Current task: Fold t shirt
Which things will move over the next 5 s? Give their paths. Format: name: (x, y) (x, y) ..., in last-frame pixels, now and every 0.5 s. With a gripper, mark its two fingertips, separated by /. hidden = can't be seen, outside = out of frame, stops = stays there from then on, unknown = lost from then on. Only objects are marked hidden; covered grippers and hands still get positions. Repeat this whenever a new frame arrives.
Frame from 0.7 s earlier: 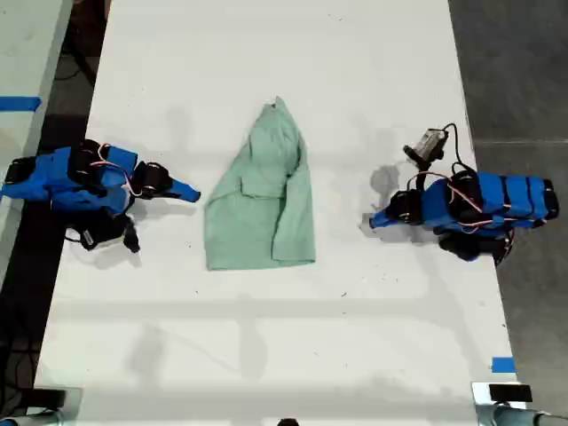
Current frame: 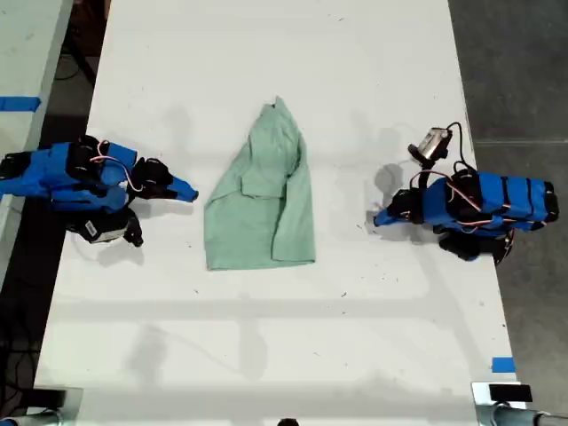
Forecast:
robot's left gripper: (196, 198)/(196, 198) (198, 215)/(211, 213) (207, 222)/(211, 222) (220, 220)/(220, 220) (259, 229)/(259, 229) (264, 222)/(264, 222) (276, 221)/(288, 220) (267, 219)/(268, 219) (227, 207)/(227, 207) (205, 196)/(205, 196) (205, 195)/(205, 195)

